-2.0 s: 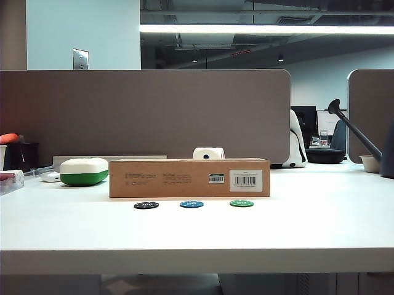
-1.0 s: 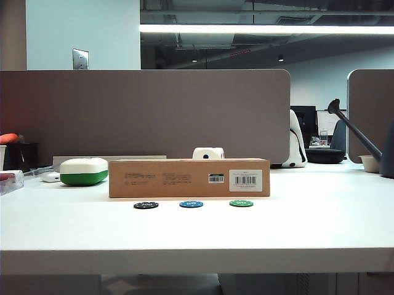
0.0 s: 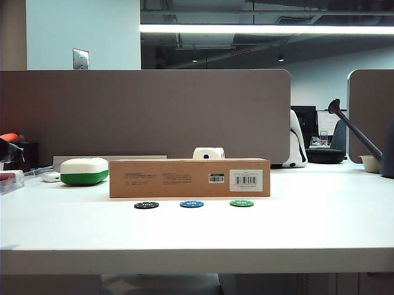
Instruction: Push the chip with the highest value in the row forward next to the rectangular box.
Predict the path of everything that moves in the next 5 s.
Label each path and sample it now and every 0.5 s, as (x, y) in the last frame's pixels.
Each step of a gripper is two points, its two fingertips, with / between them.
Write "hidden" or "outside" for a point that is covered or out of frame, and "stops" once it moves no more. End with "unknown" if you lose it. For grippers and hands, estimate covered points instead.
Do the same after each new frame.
black 100 poker chip: (147, 205) (147, 205) (147, 205) (147, 205) (147, 205) (146, 205) (145, 204) (146, 203) (148, 202) (148, 202) (154, 199)
robot's left gripper: (19, 155)/(19, 155) (19, 155)/(19, 155) (19, 155)/(19, 155) (19, 155)/(19, 155) (19, 155)/(19, 155) (35, 149)/(35, 149) (52, 127)/(52, 127) stops
robot's right gripper: outside outside (151, 134)/(151, 134) (145, 217)/(145, 217) (138, 214)/(138, 214) (138, 211)/(138, 211) (146, 207)/(146, 207) (137, 207)/(137, 207) (135, 207)/(135, 207) (139, 209)/(139, 209) (163, 206)/(163, 206)

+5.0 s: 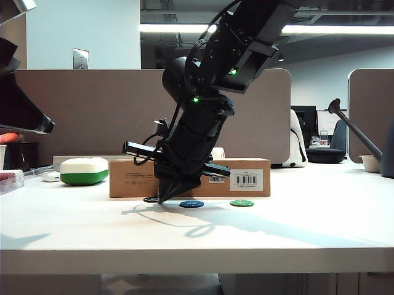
robot's left gripper: (52, 127)/(52, 127) (52, 127)/(52, 127) (52, 127)/(52, 127) (52, 127)/(52, 127) (51, 122)/(51, 122) (44, 87)/(44, 87) (22, 53)/(22, 53) outside outside outside outside
robot's right gripper: (163, 206)/(163, 206) (151, 207)/(151, 207) (152, 206)/(152, 206) (155, 205)/(155, 205) (176, 182)/(176, 182) (214, 143)/(214, 143) (233, 114)/(233, 114) (217, 4)/(217, 4) outside outside outside

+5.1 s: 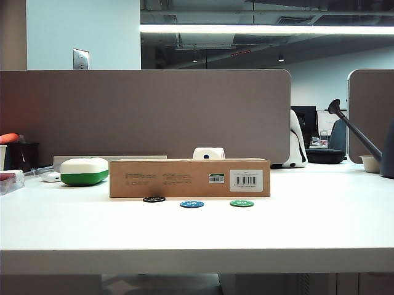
robot's right gripper: outside outside outside outside outside outside (282, 5)/(282, 5) (304, 55)/(304, 55) (363, 81)/(363, 81) outside outside

